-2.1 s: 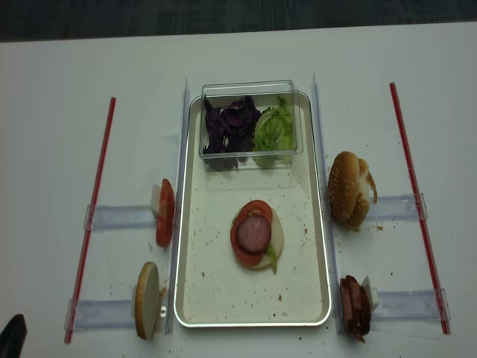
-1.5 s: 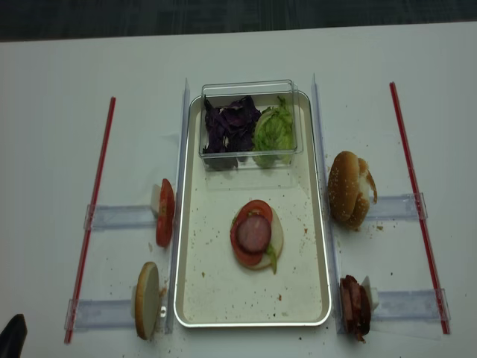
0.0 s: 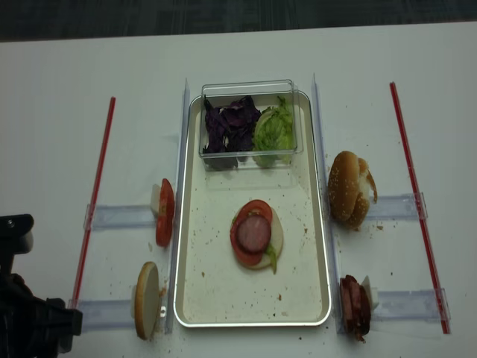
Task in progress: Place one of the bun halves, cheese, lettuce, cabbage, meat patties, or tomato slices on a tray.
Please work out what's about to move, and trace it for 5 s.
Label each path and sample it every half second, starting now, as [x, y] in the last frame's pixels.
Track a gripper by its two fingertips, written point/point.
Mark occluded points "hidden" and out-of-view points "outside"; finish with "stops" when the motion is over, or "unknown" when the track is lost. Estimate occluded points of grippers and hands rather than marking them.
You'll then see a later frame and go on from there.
black robot gripper: [66, 350]/[15, 357] [70, 308]/[21, 318] [87, 216]/[47, 223] [104, 140]/[72, 143] [138, 123]/[109, 121] [208, 122]/[180, 112] [229, 133]/[199, 124] [239, 140]/[211, 132] [236, 140]/[214, 134] [229, 138]/[222, 135] [227, 126]/[221, 123]

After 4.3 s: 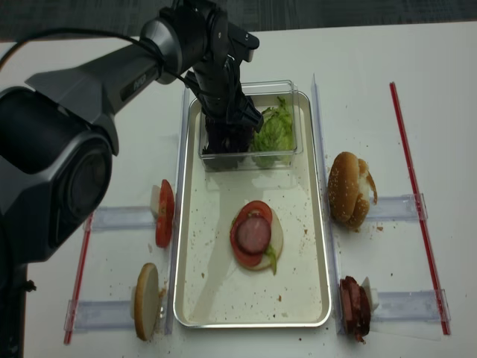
purple cabbage pieces: [226, 132] [225, 126] [225, 114] [224, 102] [220, 95] [203, 125] [194, 177] [216, 198] [237, 220] [251, 234] hidden
black robot gripper: [231, 139]/[220, 135] [228, 130]/[222, 128] [227, 117]/[221, 114] [226, 103]/[220, 101] [223, 95]/[217, 93] [206, 122]/[200, 120] [197, 175]/[191, 172] [219, 198]/[212, 195] [240, 222]/[234, 219] [254, 237]/[248, 234] [255, 238]/[249, 235]

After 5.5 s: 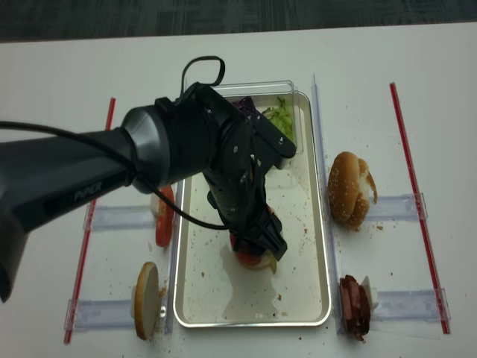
black robot gripper: [256, 239]/[250, 236] [264, 245]/[239, 234] [258, 239]/[227, 228] [212, 192]/[178, 185] [160, 173]/[122, 167] [108, 154]/[66, 150] [91, 192]/[46, 191] [81, 244]/[35, 244] [63, 273]/[19, 276] [45, 302]/[3, 308] [37, 310]/[0, 316]

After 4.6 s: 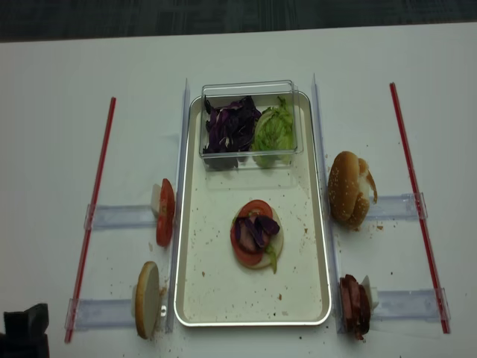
black robot gripper: [41, 307]/[0, 315] [36, 311]/[0, 316] [31, 314]/[0, 317] [27, 317]/[0, 318] stops

